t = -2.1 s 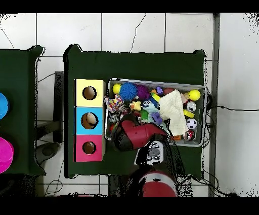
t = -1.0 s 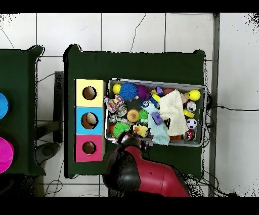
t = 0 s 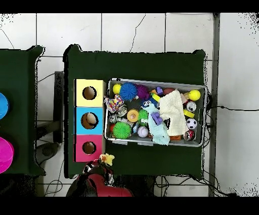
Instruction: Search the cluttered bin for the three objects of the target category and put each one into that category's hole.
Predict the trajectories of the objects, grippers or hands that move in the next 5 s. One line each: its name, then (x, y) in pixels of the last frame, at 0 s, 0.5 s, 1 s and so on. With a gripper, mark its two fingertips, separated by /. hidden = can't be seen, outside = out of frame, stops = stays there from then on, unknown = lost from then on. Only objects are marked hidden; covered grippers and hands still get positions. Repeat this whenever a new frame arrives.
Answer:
yellow plush duck: (107, 159) (98, 167) (93, 173) (93, 175) (97, 164) (99, 153) (93, 148) (89, 146) stops
gripper: (104, 161)/(104, 161) (92, 169)/(92, 169) (88, 174)/(88, 174) (88, 178)/(88, 178) (93, 163)/(93, 163) (96, 154)/(96, 154) (90, 147)/(90, 147) (84, 145)/(87, 147) (80, 147)/(88, 151) (80, 148)/(88, 152) (80, 151)/(83, 153)

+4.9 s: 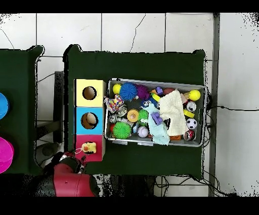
gripper: (79, 151)/(85, 154) (82, 148)/(82, 148) (90, 146)/(90, 146) (96, 139)/(96, 139) (93, 135)/(93, 135) (95, 135)/(95, 135) (96, 135)/(96, 135) (94, 137)/(94, 137) (87, 146)/(87, 146) (92, 145)/(92, 145) (91, 143)/(91, 143)

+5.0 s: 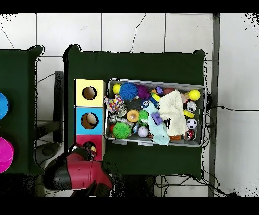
gripper: (91, 143)/(91, 143) (90, 144)/(90, 144) (91, 145)/(91, 145) (96, 145)/(96, 145) (101, 142)/(101, 142) (111, 134)/(111, 134) (129, 128)/(129, 128) (129, 127)/(136, 130) (126, 122)/(134, 125) (108, 121)/(116, 122) (113, 123)/(120, 125)

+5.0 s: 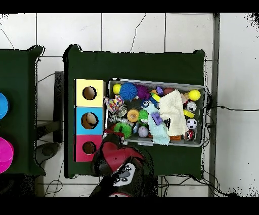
green spiky ball: (123, 130) (125, 130) (126, 129) (129, 129) (136, 129) (138, 129) (138, 129) (138, 129) hidden (138, 129) (138, 129)
toy hamburger: (133, 116) (133, 115) (134, 114) (134, 114) (136, 111) stops
gripper: (114, 125)/(122, 126) (118, 124)/(126, 126) (118, 124)/(125, 126) (123, 124)/(130, 127) (133, 125)/(140, 128) (133, 125)/(140, 127) (135, 124)/(142, 127) (136, 113)/(144, 115) (133, 100)/(142, 103) (126, 97)/(135, 100) (119, 99)/(127, 101)

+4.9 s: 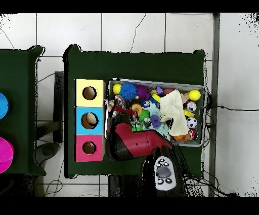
blue spiky ball: (128, 91) (128, 91) (128, 91) (128, 92) (128, 92) (127, 97) (126, 103) stops
crumpled polka-dot paper: (115, 104) (115, 104) (115, 104) (115, 105) (115, 106) (113, 108) (111, 110) (111, 110) (111, 110) (111, 109) (117, 110)
yellow ball: (117, 89) (117, 89) (117, 89) (117, 89) (117, 89) (117, 92) (117, 95) stops
crushed silver can: hidden hidden hidden (123, 114) (123, 114) (123, 118) (123, 126) (122, 128) hidden (124, 127) (124, 127)
gripper: (120, 100)/(128, 101) (118, 94)/(126, 96) (126, 91)/(133, 93) (129, 99)/(135, 101) (127, 98)/(133, 102) (126, 109)/(131, 113) (122, 119)/(128, 123) (120, 122)/(127, 125) (119, 118)/(127, 119) (118, 116)/(126, 117) (144, 120)/(152, 123)

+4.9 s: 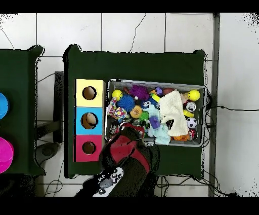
cream cloth: (174, 113) (174, 113) (174, 113) (174, 113) (172, 112) (166, 113) (158, 110) (142, 104) (136, 103) (137, 104) (140, 106)
light blue cloth: (158, 125) (158, 125) (156, 123) (154, 122) (152, 119) (146, 113) (135, 108) (119, 98) (114, 97) (116, 106) (117, 114)
purple toy brick: (154, 122) (154, 122) (156, 123) (157, 124) (155, 122) (148, 115) (133, 102) (128, 92) (127, 89) stops
green spiky ball: (136, 133) (136, 133) (136, 133) (136, 133) (134, 132) (130, 130) hidden (132, 129) stops
crumpled polka-dot paper: (117, 110) (117, 110) (117, 110) (117, 110) (116, 110) (116, 108) (115, 108) (113, 107) hidden hidden (112, 107)
crushed silver can: (124, 127) (124, 127) (124, 127) (124, 127) (122, 126) (118, 124) (116, 124) hidden hidden hidden hidden
gripper: (138, 119)/(146, 121) (157, 125)/(164, 128) (166, 131)/(173, 134) (166, 129)/(173, 132) (161, 128)/(161, 128) (147, 122)/(147, 122) (134, 113)/(134, 113) (112, 103)/(112, 103) (107, 105)/(107, 105) (116, 118)/(117, 118) (124, 126)/(131, 129)

